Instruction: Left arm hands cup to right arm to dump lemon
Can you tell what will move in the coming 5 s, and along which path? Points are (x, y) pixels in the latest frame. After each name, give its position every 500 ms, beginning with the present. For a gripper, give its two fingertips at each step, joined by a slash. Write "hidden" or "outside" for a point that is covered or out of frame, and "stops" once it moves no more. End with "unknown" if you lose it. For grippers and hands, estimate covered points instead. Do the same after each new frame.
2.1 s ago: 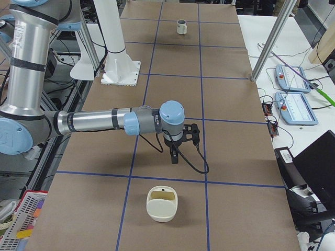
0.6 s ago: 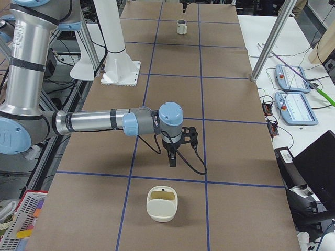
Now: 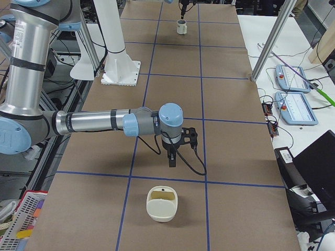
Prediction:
white mug: (182, 27) (182, 27) (182, 27) (183, 29) (187, 32) (190, 42) (193, 54) (196, 60) (198, 65) (199, 68) (198, 68)
robot's left gripper: (183, 18)/(181, 22) (182, 20)/(180, 24) (181, 24)/(179, 27) (181, 27)/(181, 27) (185, 30)/(185, 30) (183, 42)/(183, 42) (186, 51)/(187, 52) (192, 61)/(193, 61) (194, 64)/(194, 64) stops
robot's right gripper: (171, 148)/(172, 165) (170, 148)/(172, 165) (170, 148)/(172, 165) (171, 143)/(173, 160) (173, 131)/(178, 147) (179, 105)/(183, 119) (186, 87)/(191, 99) (186, 81)/(192, 92) (180, 75)/(185, 84) (177, 70)/(182, 78) (179, 67)/(183, 76)

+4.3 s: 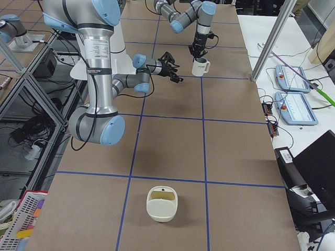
white mug: (200, 67) (199, 68) (197, 68) (194, 68) (190, 69) (187, 70) (186, 70) (185, 70) (185, 70) (184, 74) (185, 95)
robot's left gripper: (193, 65)/(193, 65) (192, 65)/(192, 65) (191, 65)/(191, 65) (186, 66)/(187, 66) (182, 67)/(182, 67) (180, 67)/(180, 67) (178, 67)/(179, 68) (177, 67)/(178, 68) (177, 67)/(178, 68) (175, 58)/(184, 63) (182, 47)/(194, 51)

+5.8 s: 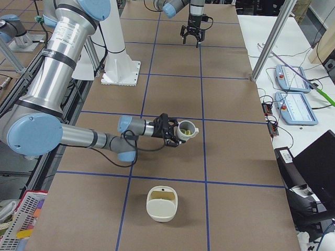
white mug: (186, 131) (168, 169) (167, 175) (168, 176) (169, 177) (168, 180) (168, 183) (169, 180) (172, 175) (182, 165) (196, 154)
yellow-green lemon: (186, 132) (168, 169) hidden hidden hidden hidden hidden hidden hidden hidden hidden
robot's right gripper: (185, 126)/(186, 140) (169, 162)/(168, 180) (166, 168)/(162, 183) (172, 167)/(166, 178) (174, 171)/(167, 175) (171, 177)/(164, 176) (172, 182)/(167, 175) (174, 184)/(169, 174) (176, 177)/(170, 168) (185, 155)/(177, 156) (199, 142)/(191, 151)

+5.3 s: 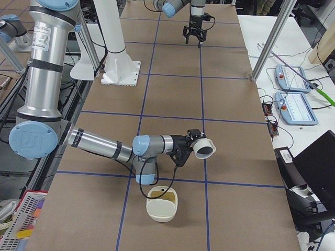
white mug: (203, 149) (208, 118) (206, 97) (200, 85) (195, 72) (193, 67) (192, 66) (192, 65) (192, 64) stops
robot's left gripper: (186, 47)/(198, 50) (187, 47)/(198, 51) (190, 48)/(200, 51) (191, 49)/(201, 53) (189, 52)/(198, 57) (185, 55)/(192, 60) (183, 57)/(190, 62) (183, 58)/(188, 62) (184, 59)/(187, 62) (185, 60)/(185, 60) (184, 58)/(184, 58)
robot's right gripper: (206, 136)/(198, 148) (213, 111)/(207, 125) (206, 87)/(204, 98) (198, 72)/(197, 81) (194, 69)/(194, 77) (192, 67)/(192, 74) (192, 65)/(191, 73) (192, 65)/(192, 72) (192, 64)/(192, 72) (193, 64)/(192, 72) (191, 67)/(190, 75)

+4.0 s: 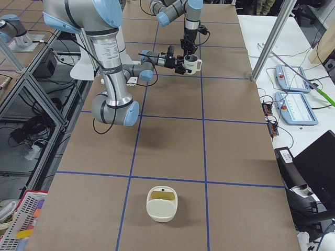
white mug: (192, 64) (191, 63) (191, 62) (191, 57) (190, 49) (189, 41) (189, 35) (188, 29) (187, 26) (186, 27) (185, 28)
robot's left gripper: (184, 59)/(187, 62) (185, 60)/(185, 61) (184, 58)/(184, 58) (184, 53)/(185, 54) (185, 45)/(185, 45) (186, 37)/(186, 37) (185, 29)/(185, 29) (186, 24)/(186, 24) (184, 23)/(184, 23) (183, 23)/(183, 24) (183, 17)/(183, 22)
robot's right gripper: (192, 64)/(192, 72) (193, 64)/(192, 72) (191, 66)/(190, 74) (189, 73)/(189, 81) (188, 85)/(190, 93) (196, 98)/(199, 108) (203, 117)/(208, 130) (197, 130)/(202, 145) (190, 133)/(195, 149) stops

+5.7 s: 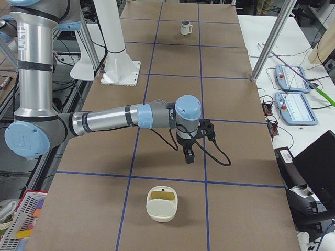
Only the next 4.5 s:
robot's right gripper: (183, 143)/(188, 160) (179, 148)/(183, 166) (174, 154)/(177, 172) (172, 152)/(176, 170) (172, 150)/(176, 167) (171, 151)/(175, 168) stops

